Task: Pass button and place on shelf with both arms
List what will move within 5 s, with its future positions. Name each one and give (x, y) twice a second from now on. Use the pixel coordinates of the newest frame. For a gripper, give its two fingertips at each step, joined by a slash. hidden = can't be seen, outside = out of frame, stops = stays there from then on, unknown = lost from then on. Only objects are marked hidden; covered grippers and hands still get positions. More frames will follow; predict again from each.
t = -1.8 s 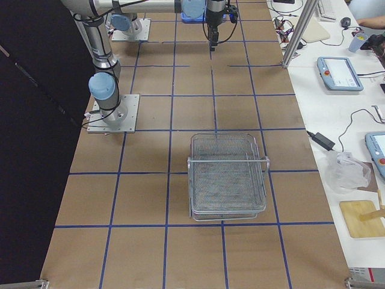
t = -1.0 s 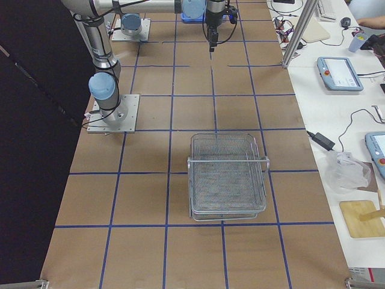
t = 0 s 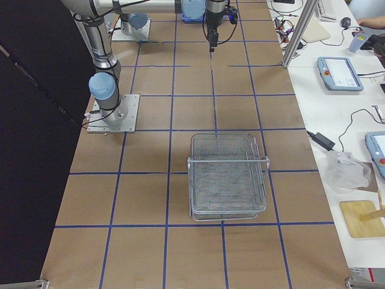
red push button: hidden hidden hidden hidden (226, 10) (225, 22) (219, 26) (212, 27) (204, 28) (203, 26) (202, 24)
robot's left gripper: (206, 10)/(205, 15) (206, 13)/(205, 18) (207, 14)/(206, 16) (213, 9)/(212, 12) (223, 9)/(219, 11) (228, 23)/(222, 24) (221, 31)/(214, 31) (210, 31)/(203, 31) (205, 30)/(197, 29) stops
robot's right gripper: (209, 40)/(211, 51) (209, 40)/(211, 51) (209, 39)/(211, 51) (210, 31)/(212, 42) (204, 28)/(212, 40) (201, 26)/(215, 36) (201, 32)/(218, 38) (200, 36)/(218, 38) (197, 35)/(216, 35) (190, 32)/(208, 33) (186, 27)/(204, 28)

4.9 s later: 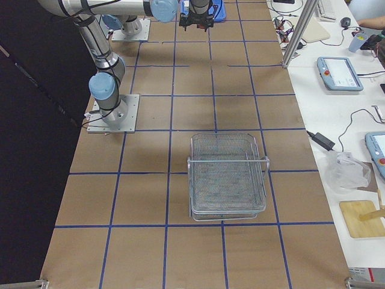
robot's right gripper: (186, 28)/(204, 30) (188, 24)/(206, 26) (190, 22)/(208, 23) (191, 18)/(209, 20) (191, 17)/(210, 19) (193, 18)/(212, 19) (192, 19)/(210, 22) (191, 20)/(209, 23) (192, 20)/(207, 22) (196, 21)/(204, 22) (197, 21)/(204, 22)

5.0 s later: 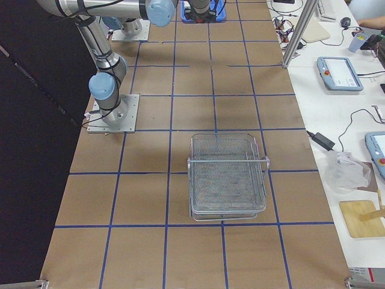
red push button: (200, 19) (200, 21) (201, 23) (205, 47) (218, 87) (228, 120) (227, 131) (227, 141) stops
robot's left gripper: (209, 23)/(199, 23) (212, 21)/(196, 21) (214, 17)/(196, 18) (216, 1)/(200, 2) outside outside outside stops
robot's right gripper: (197, 21)/(204, 22) (197, 22)/(204, 22) (198, 24)/(204, 25) (202, 48)/(208, 49) (217, 94)/(224, 94) (226, 127)/(234, 127) (224, 143)/(231, 143) (221, 145)/(231, 146) (213, 145)/(232, 147) (202, 122)/(223, 127) (199, 73)/(217, 81)

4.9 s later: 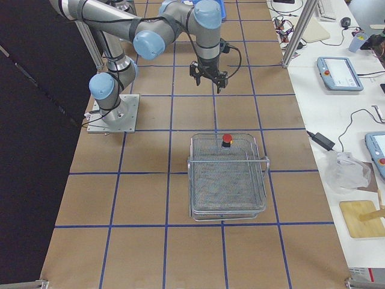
robot's right gripper: (199, 85)/(218, 92) (196, 50)/(210, 59) (197, 36)/(207, 46) (209, 32)/(215, 43) (211, 31)/(214, 43) (210, 33)/(214, 44) (211, 36)/(213, 48) (208, 36)/(207, 47) stops

